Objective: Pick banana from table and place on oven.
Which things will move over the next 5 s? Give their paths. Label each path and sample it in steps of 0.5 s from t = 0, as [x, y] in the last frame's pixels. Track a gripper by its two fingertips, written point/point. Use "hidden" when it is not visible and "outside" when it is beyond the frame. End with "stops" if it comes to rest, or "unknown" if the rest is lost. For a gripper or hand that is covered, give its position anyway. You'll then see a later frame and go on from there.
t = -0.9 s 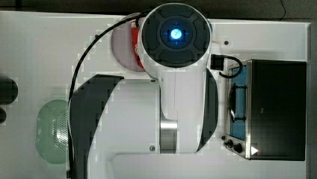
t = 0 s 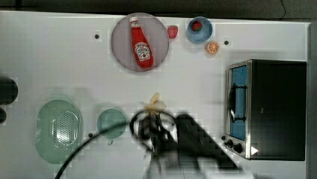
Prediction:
peeled toy banana: [155, 108] [155, 108] [155, 108] [155, 108] hidden hidden hidden [169, 89] [197, 100] [268, 101] [285, 101]
gripper: [185, 153]/[157, 121] [176, 121]/[159, 101] [173, 116]/[158, 99] [167, 107]/[153, 92] [158, 122]/[148, 112] [156, 115]/[150, 110] [159, 107]/[152, 100] [172, 116]/[163, 106] [195, 129]/[185, 116] [276, 125]/[268, 114] [303, 133]/[293, 126]

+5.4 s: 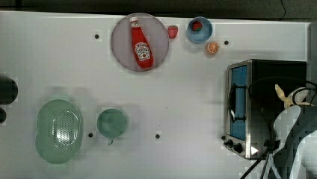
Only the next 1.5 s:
gripper: [314, 126]/[298, 118] outside/[297, 106] [303, 132]/[273, 114] [228, 113]/[196, 86]

